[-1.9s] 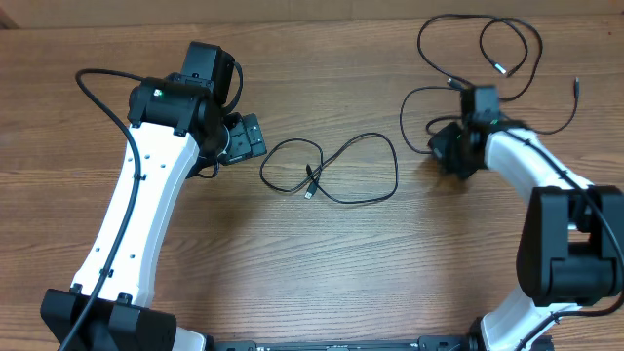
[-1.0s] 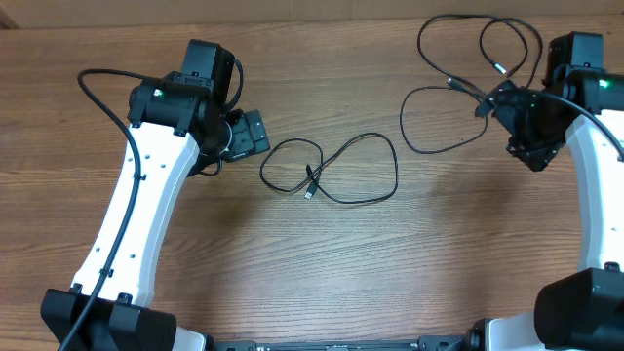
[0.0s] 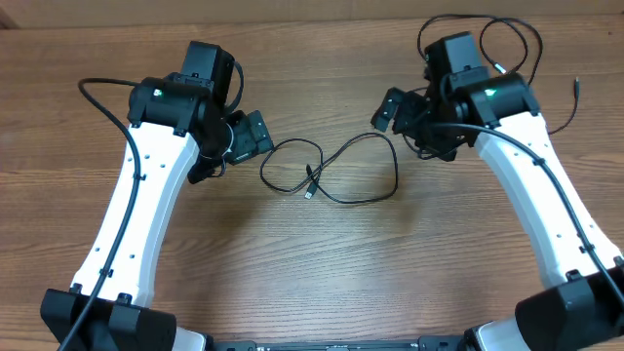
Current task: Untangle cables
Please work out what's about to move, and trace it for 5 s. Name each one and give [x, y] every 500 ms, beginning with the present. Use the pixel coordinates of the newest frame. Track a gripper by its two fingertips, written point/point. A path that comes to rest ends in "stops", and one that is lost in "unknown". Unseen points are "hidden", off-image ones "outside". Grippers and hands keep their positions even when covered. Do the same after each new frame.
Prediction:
black cable with USB plug: [331, 170] [331, 170] [331, 170] [331, 170] [331, 170] [331, 170] [329, 167] [336, 152] [356, 140] [391, 135] [438, 132]
robot's left gripper: [214, 168]/[262, 146] [187, 171]/[234, 144] [183, 171]/[230, 144] [182, 170]/[230, 143] [182, 170]/[229, 144] [182, 170]/[229, 144] [182, 170]/[229, 144] [189, 165]/[237, 141] [206, 163]/[256, 144] stops
robot's right gripper: [375, 125]/[420, 144] [344, 146]/[389, 159] [321, 147]/[363, 160] [305, 164]/[331, 168] [309, 156]/[326, 158] [311, 155]/[326, 155] [322, 162]/[322, 162] [319, 102]/[319, 102] [338, 72]/[338, 72] [446, 95]/[446, 95] [569, 110]/[569, 110]

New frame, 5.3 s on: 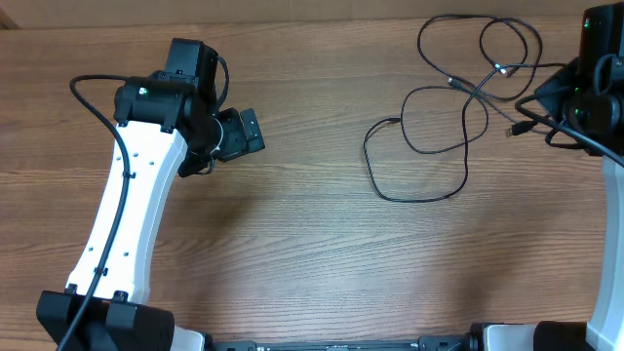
black cable with USB plug: [466, 130] [447, 131] [423, 138] [400, 149] [400, 149] [400, 149] [400, 149] [399, 149] [388, 149] [395, 151] [415, 153]
robot's right gripper: [567, 106]/[567, 106] [519, 103]/[519, 103] [423, 125]/[425, 126] [390, 144]/[407, 149] [349, 151]/[393, 158] [385, 140]/[427, 152] [380, 157]/[418, 146] [387, 155]/[411, 146] [401, 153]/[401, 153] [403, 99]/[403, 99] [479, 74]/[479, 74]

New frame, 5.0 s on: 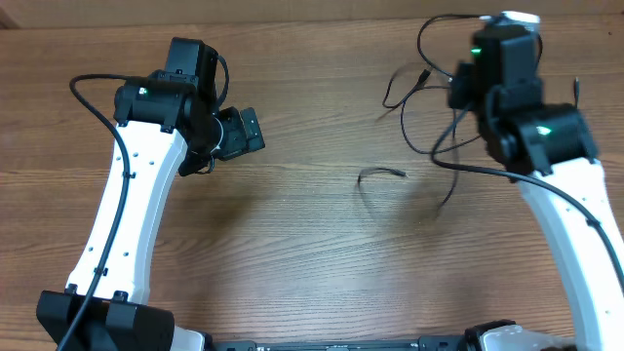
black cable with USB plug: [415, 153] [416, 182] [420, 188] [423, 194] [416, 188] [402, 175] [463, 129] [531, 131] [545, 152] [525, 163] [504, 170]
robot's right gripper: [479, 74]/[479, 74] [540, 71]/[558, 79] [425, 111]/[467, 117] [409, 147]/[446, 142] [415, 162]/[438, 159] [421, 138]/[421, 138] [498, 28]/[498, 28] [605, 41]/[605, 41] outside [622, 106]/[622, 106] [577, 142]/[577, 143]

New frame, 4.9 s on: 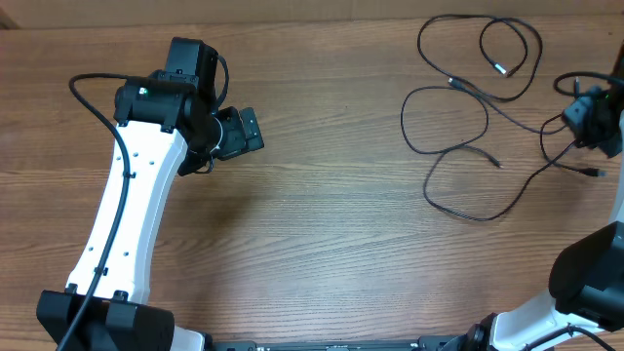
black cable with USB plug: [510, 172] [496, 170] [497, 174] [500, 177] [500, 176] [502, 177] [502, 177] [502, 177] [502, 178] [507, 181] [516, 185]
robot's right gripper: [585, 135]/[585, 135] [567, 150]/[572, 155] [556, 155]/[584, 180] [565, 167]/[602, 204] [553, 102]/[589, 143] [454, 96]/[496, 112] [411, 139]/[431, 143] [411, 154]/[428, 159] [409, 163]/[423, 168] [415, 164]/[415, 164] [428, 158]/[428, 158]

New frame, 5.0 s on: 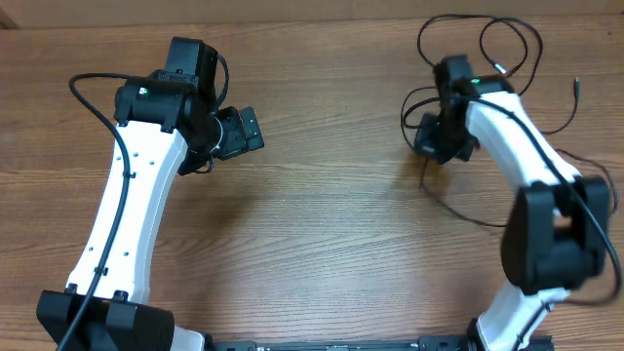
black cable with USB plug: [517, 185] [526, 193] [527, 193] [527, 193] [526, 193] [526, 193] [533, 197] [541, 202] stops
robot's right gripper: [432, 153]/[432, 153] [499, 151]/[499, 151] [508, 146]/[517, 152] [453, 122]/[495, 144] [444, 129]/[485, 150] [450, 142]/[461, 149] [470, 140]/[470, 140] [524, 156]/[524, 156] [518, 163]/[538, 179] [474, 146]/[505, 167] [502, 160]/[502, 160]

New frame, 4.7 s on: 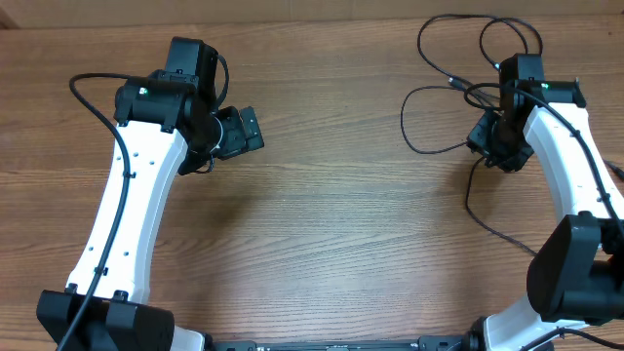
robot's right gripper: [477, 152]/[493, 161] [507, 158]/[507, 158] [471, 151]/[510, 180] [557, 86]/[593, 127] [592, 104]/[622, 148] [542, 120]/[570, 157] [529, 137]/[547, 162] [542, 154]/[542, 154] [536, 130]/[557, 150] [524, 148]/[545, 166] [545, 168]/[545, 168]

